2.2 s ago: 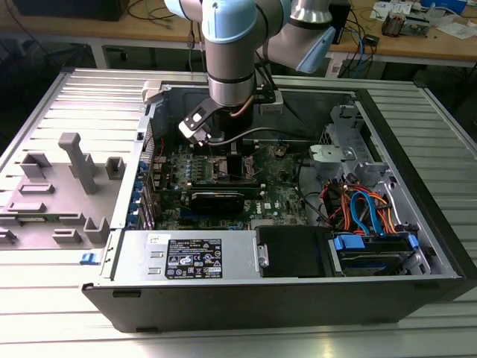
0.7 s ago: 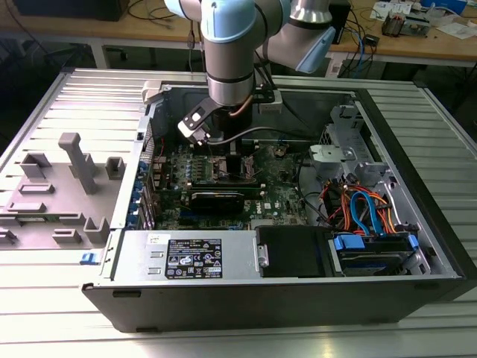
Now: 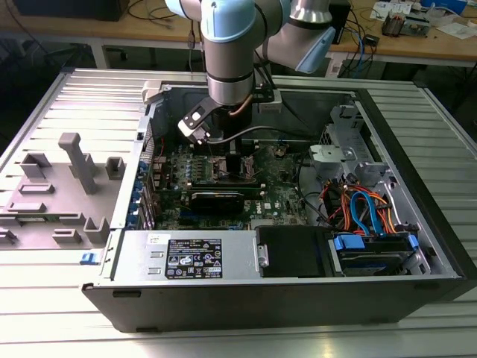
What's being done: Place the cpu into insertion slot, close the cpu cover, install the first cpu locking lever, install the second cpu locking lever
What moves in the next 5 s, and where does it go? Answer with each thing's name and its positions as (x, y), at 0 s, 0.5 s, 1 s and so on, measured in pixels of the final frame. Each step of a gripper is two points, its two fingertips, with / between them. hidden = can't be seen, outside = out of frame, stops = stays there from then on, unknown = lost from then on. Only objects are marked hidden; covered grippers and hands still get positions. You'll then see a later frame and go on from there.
gripper: (233, 177)/(233, 159) (233, 177)/(233, 159) (234, 177)/(233, 159) (234, 173)/(233, 156) (234, 168)/(234, 160) (234, 164)/(234, 164) stops

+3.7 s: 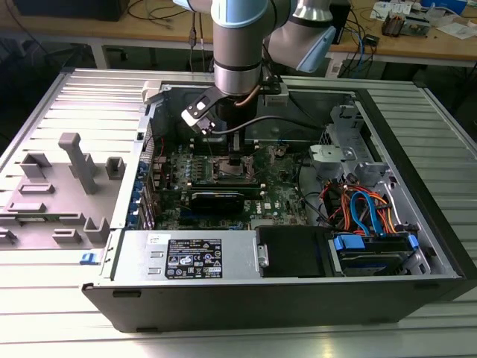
gripper: (234, 164)/(234, 164) (234, 164)/(234, 164) (234, 163)/(234, 162) (235, 161)/(235, 161) (235, 157)/(235, 157) (235, 156)/(235, 156) (235, 154)/(235, 154) stops

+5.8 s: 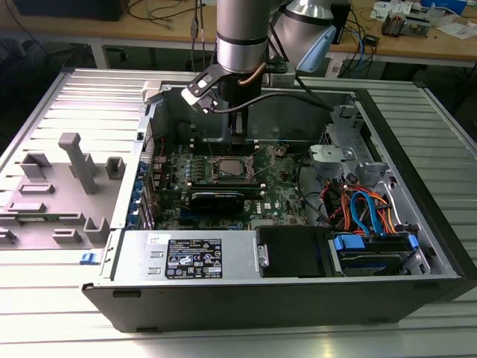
gripper: (236, 150)/(236, 150) (236, 150)/(236, 149) (236, 149)/(236, 148) (236, 147)/(236, 147) (236, 144)/(236, 144) (237, 143)/(237, 143) (237, 143)/(237, 143) (239, 143)/(239, 143) (244, 143)/(244, 143) (247, 143)/(247, 143) (250, 143)/(250, 143)

